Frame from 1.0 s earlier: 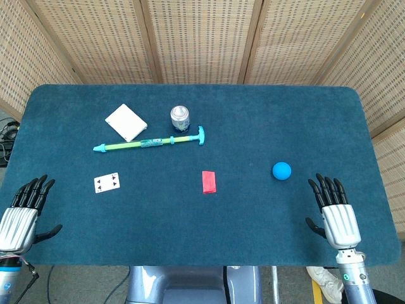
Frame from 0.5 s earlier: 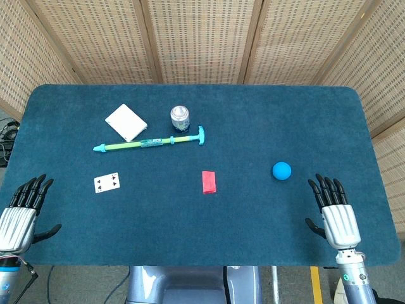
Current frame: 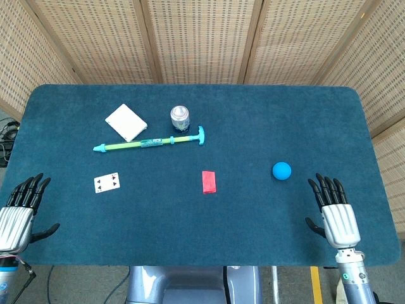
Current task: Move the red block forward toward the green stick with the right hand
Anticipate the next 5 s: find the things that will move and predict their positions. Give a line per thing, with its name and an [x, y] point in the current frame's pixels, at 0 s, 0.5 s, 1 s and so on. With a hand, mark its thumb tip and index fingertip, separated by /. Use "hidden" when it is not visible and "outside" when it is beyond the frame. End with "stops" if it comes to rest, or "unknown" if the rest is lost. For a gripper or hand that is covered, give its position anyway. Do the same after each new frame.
left robot hand: [59, 224]/[50, 179] [57, 223]/[47, 177] [54, 220]/[43, 174] [51, 217]/[37, 171] [49, 215]/[35, 169] [49, 215]/[35, 168] [50, 215]/[36, 169] [51, 216]/[39, 170] stops
right robot hand: [306, 219]/[309, 180] [290, 213]/[291, 172] [248, 203]/[242, 162] [224, 198]/[218, 161] [216, 198]/[210, 161] [212, 197]/[206, 161] [209, 194]/[204, 159] [209, 184]/[204, 153] [214, 179]/[208, 152] [213, 194]/[207, 161] [213, 196]/[207, 167]

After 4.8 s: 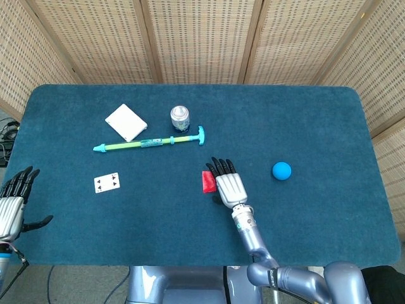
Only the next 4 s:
red tape strip: [209, 181] [209, 181] [209, 181] [209, 181] [209, 180] [209, 180] [208, 178] [207, 175] [208, 168]
right robot hand: [213, 198]/[206, 164] [212, 195]/[208, 171] [211, 193]/[209, 178] [211, 192]/[211, 183] [211, 189]/[212, 186] [212, 189]/[213, 187] [210, 184]/[210, 181] [208, 176]/[208, 174] [208, 166]/[209, 164]

